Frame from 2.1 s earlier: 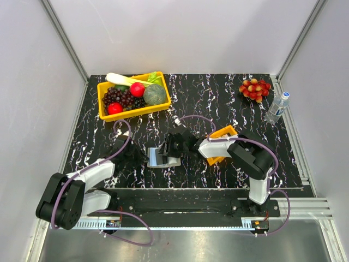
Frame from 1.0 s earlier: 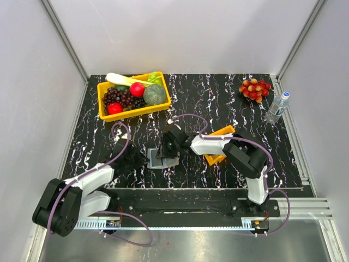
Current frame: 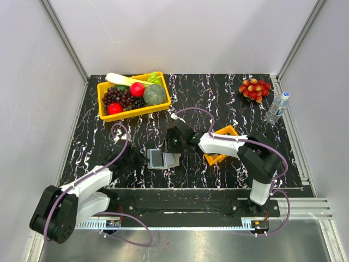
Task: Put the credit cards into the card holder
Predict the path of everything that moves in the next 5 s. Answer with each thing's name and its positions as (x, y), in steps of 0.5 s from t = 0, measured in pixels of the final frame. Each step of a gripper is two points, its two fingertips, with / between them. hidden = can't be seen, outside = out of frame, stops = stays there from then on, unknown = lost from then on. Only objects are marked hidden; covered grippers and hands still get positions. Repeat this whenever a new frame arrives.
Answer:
black credit card: hidden hidden (212, 150) (212, 150) (212, 150) (213, 149) (214, 149) (216, 147) (218, 145) (220, 143) hidden
right gripper: (167, 153)/(165, 149) (170, 152)/(167, 147) (185, 144)/(181, 139) (201, 142)/(195, 138) (209, 150)/(199, 148) (211, 150)/(202, 148) (212, 149)/(206, 147) (215, 148)/(210, 146) (218, 146)/(213, 144) (221, 145)/(216, 142) (219, 149)/(215, 147)

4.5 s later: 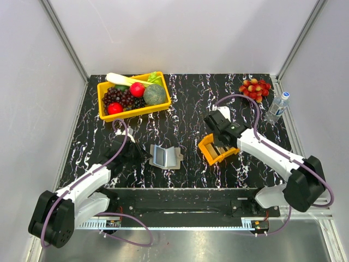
black credit card: (220, 142) hidden hidden hidden (217, 148) (218, 148) hidden hidden hidden hidden (201, 152)
right gripper: (221, 144)/(216, 142) (219, 150)/(215, 147) (217, 155)/(213, 152) (217, 154)/(213, 151) (217, 152)/(213, 149) (217, 153)/(213, 150) (216, 156)/(212, 152) (215, 157)/(211, 154) (214, 159)/(211, 155) (210, 157)/(207, 154) (203, 153)/(200, 151)

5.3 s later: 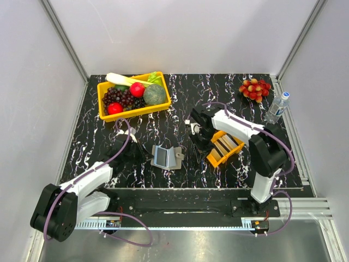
black credit card: (201, 154) (198, 156) (190, 153) (193, 150) (197, 153) (198, 153) (196, 152) (194, 151) (194, 152) stops
right gripper: (203, 154)/(200, 153) (200, 156)/(196, 155) (192, 153)/(189, 152) (195, 149)/(192, 148) (199, 152)/(196, 151) (200, 153)/(196, 152) (198, 152)/(194, 152) (196, 152)/(192, 151) (197, 153)/(192, 152) (198, 155)/(193, 154) (198, 156)/(194, 154)

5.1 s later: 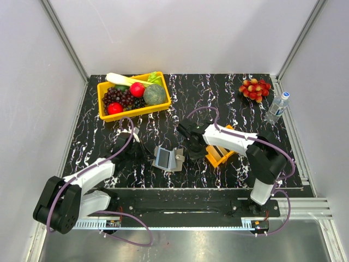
black credit card: (196, 154) (198, 157) (198, 151) (177, 153) (168, 154) (166, 153) (164, 152) stops
right gripper: (198, 156)/(194, 154) (201, 158)/(196, 157) (200, 152)/(196, 151) (179, 153)/(176, 151) (170, 153)/(168, 152) (167, 153)/(165, 151) (166, 153)/(163, 151) stops

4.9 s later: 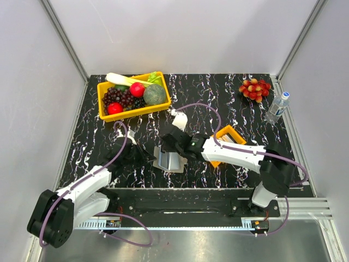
black credit card: (164, 149) (164, 152) (163, 152) (163, 153) (164, 155) (167, 156) (169, 156) (169, 156) (172, 159) stops
right gripper: (166, 151)/(163, 148) (165, 153)/(162, 150) (165, 153)/(162, 151) (164, 154)/(161, 152) (165, 156)/(162, 153) (168, 157)/(165, 154) (170, 156)/(167, 153) (171, 156)/(168, 153) (174, 159)/(172, 156) stops

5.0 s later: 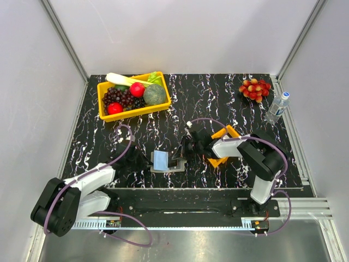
black credit card: (173, 161) (173, 161) (172, 161) (171, 161) (168, 161) (167, 161) (168, 161) (164, 162) stops
right gripper: (176, 159)/(173, 157) (175, 161)/(172, 158) (174, 161)/(171, 159) (172, 161)/(170, 159) (170, 161)/(167, 159) (168, 162)/(166, 160) (171, 163)/(168, 160) (168, 163)/(165, 160) (167, 163)/(164, 161) stops

